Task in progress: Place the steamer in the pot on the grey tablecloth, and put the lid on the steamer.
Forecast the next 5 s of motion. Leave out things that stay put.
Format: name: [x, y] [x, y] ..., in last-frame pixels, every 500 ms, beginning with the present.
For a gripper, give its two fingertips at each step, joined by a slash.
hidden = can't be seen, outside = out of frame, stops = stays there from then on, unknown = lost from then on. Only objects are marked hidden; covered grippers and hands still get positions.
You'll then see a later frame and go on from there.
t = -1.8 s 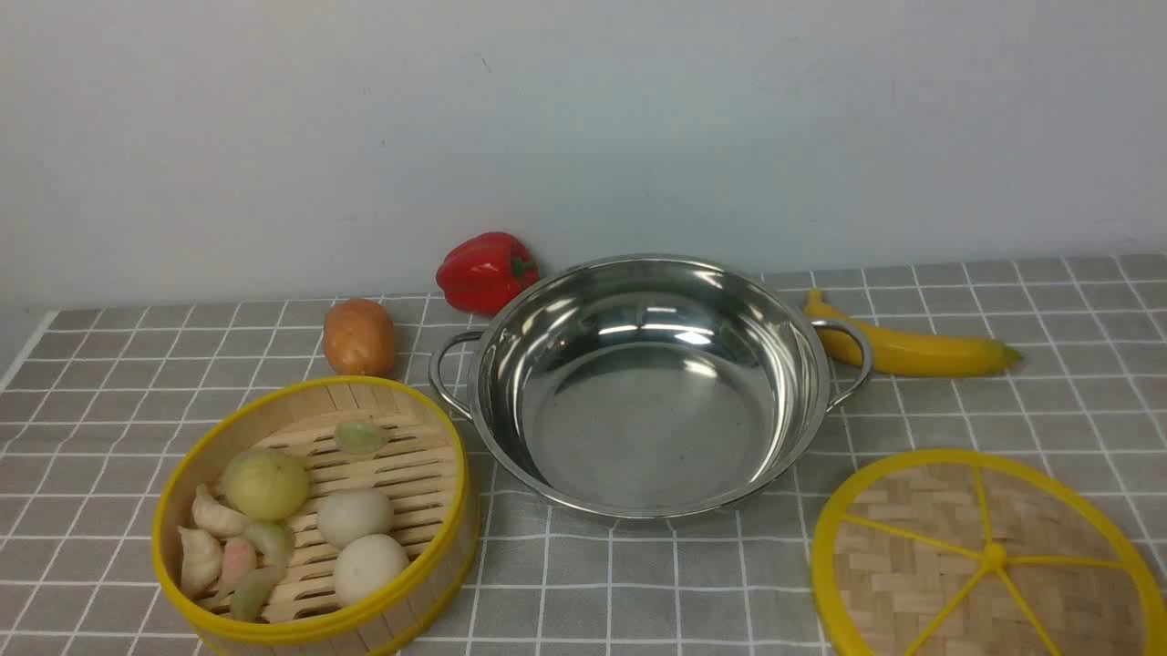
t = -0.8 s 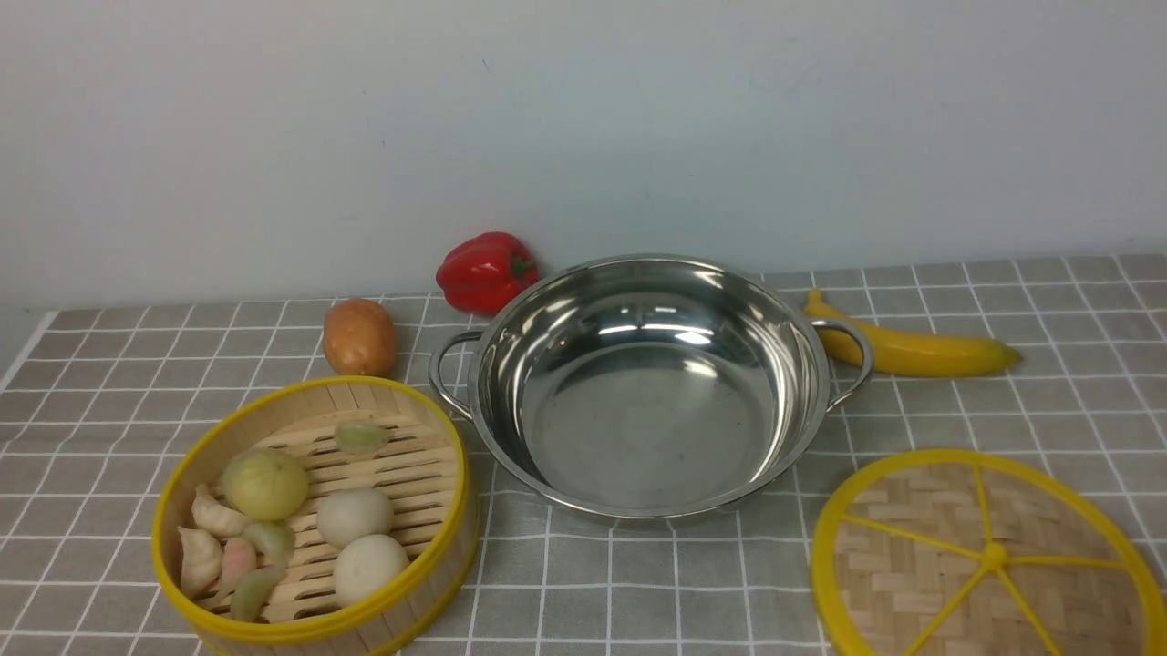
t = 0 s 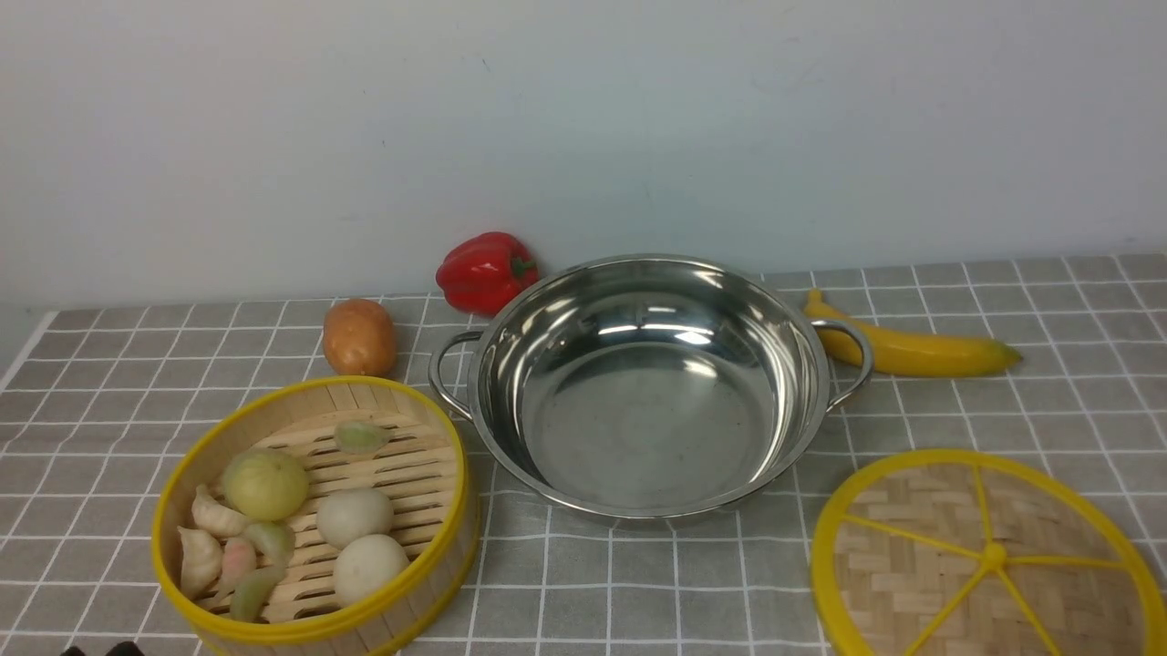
robot's left gripper: outside outside/[162, 649] outside/[3, 563] outside/[8, 344] outside/[5, 398] [67, 352]/[116, 342] [408, 503]/[439, 505] [38, 557]/[90, 549] [124, 510]/[168, 505] [130, 506]/[172, 503] [139, 515]/[176, 511]

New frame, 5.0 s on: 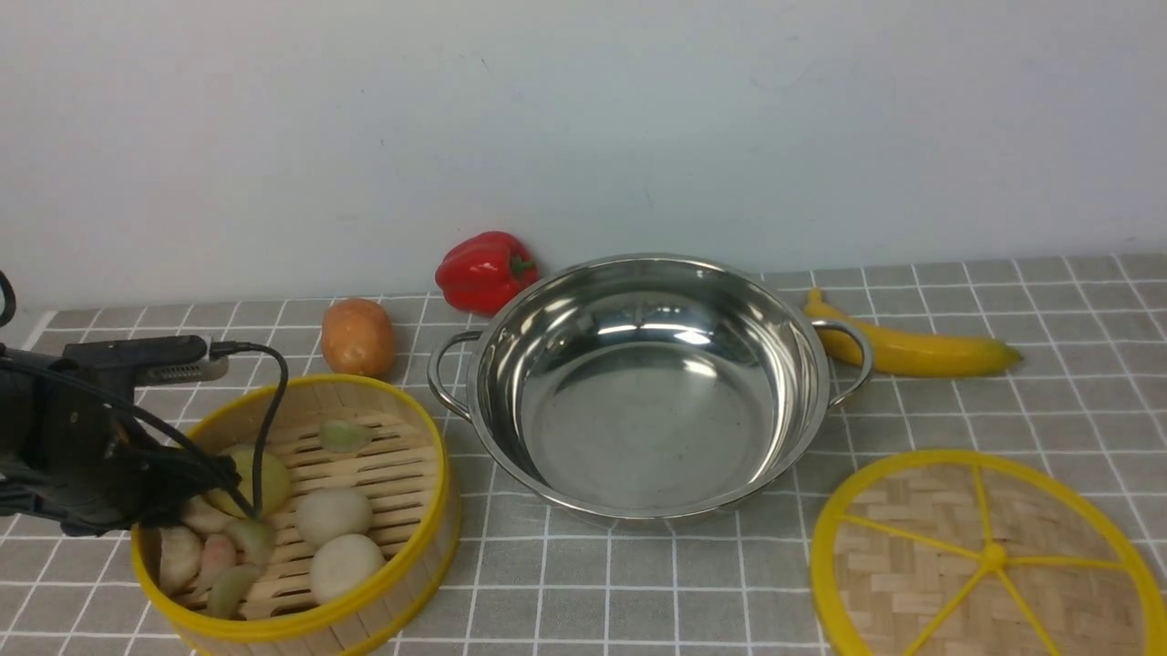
bamboo steamer with food: [295, 518] [193, 492] [373, 422] [553, 352] [631, 336] [641, 356] [651, 375] [650, 383] stops
robot's left gripper: [139, 515]/[176, 511] [56, 489]/[66, 487] [49, 344]/[59, 342] [401, 264]/[409, 264] [509, 274]/[516, 275] [514, 326]/[521, 327] [535, 336]/[541, 336] [533, 360]/[540, 360] [529, 359]/[542, 361] [481, 234]/[526, 241] [334, 104]/[349, 108]
robot's right gripper: outside outside outside outside outside outside outside outside outside outside [1059, 492]/[1099, 489]

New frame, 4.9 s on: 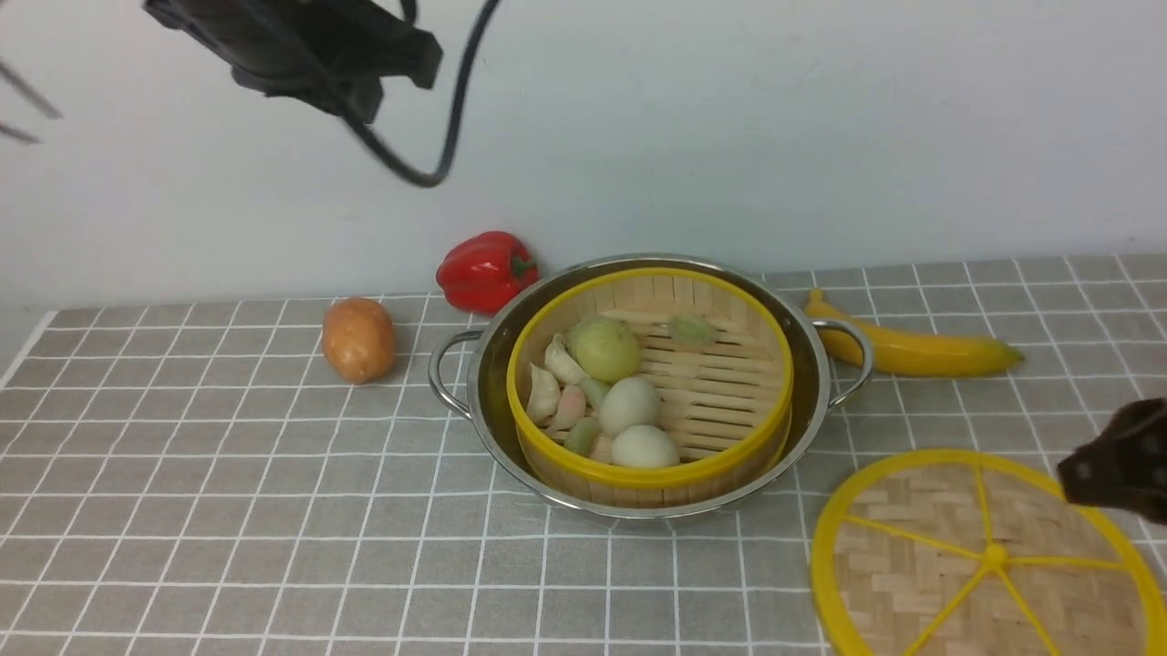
woven lid with yellow rim: [990, 572] [990, 572] [995, 581] [966, 534] [802, 343] [670, 357] [670, 370] [665, 375] [654, 370] stops
robot's left gripper: [347, 101]/[375, 108] [273, 281]/[273, 281] [260, 477]/[261, 477] [255, 461]/[257, 462] [256, 463]/[258, 463] stops
robot's right gripper: [1092, 474]/[1135, 471] [996, 529]/[1034, 523] [978, 554]/[1015, 549] [1018, 556]/[1043, 552] [782, 259]/[804, 254] [671, 323]/[691, 316] [666, 338]/[684, 331] [651, 335]/[668, 327] [643, 329]/[660, 320] [638, 328]/[654, 318] [634, 324]/[649, 313]

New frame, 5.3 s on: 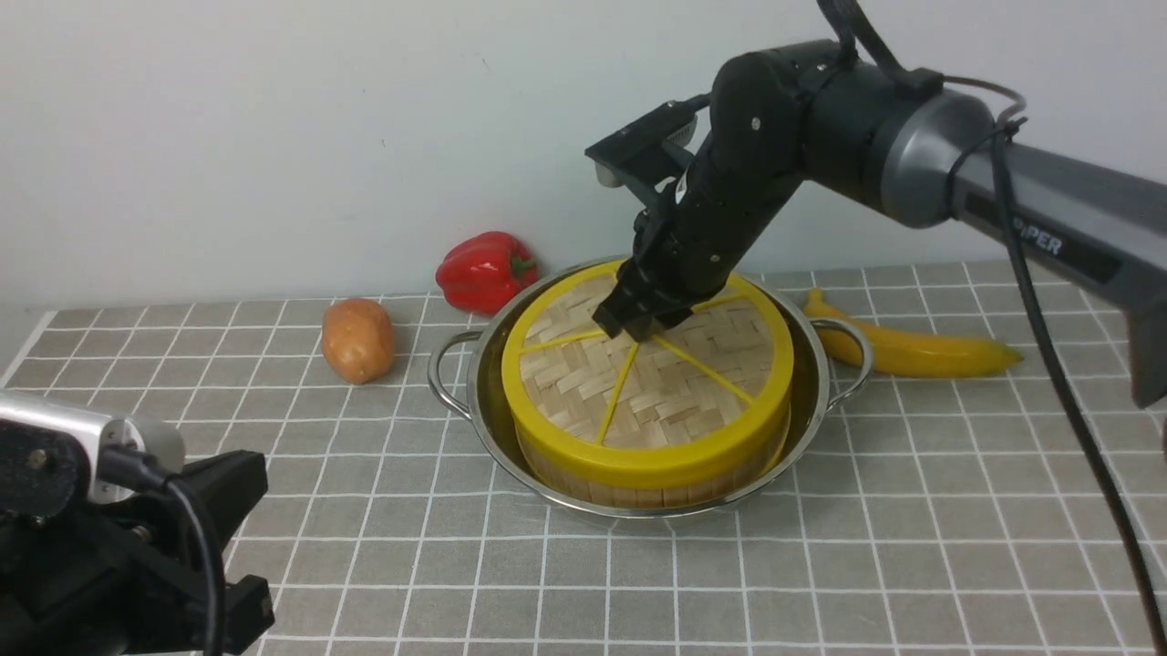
robot's left gripper: [257, 471]/[261, 472] [257, 471]/[261, 472] [257, 471]/[261, 472] [242, 467]/[249, 469] [232, 425]/[240, 427] [238, 449]/[250, 453] [243, 479]/[259, 484] [242, 478]/[260, 484] [240, 478]/[263, 486] [238, 478]/[264, 486] [124, 484]/[157, 493]
robot's right gripper: [631, 330]/[646, 319] [626, 329]/[641, 318] [604, 277]/[651, 248] outside [1062, 246]/[1062, 246] [1023, 393]/[1024, 392] [1020, 425]/[1024, 422] outside outside outside outside

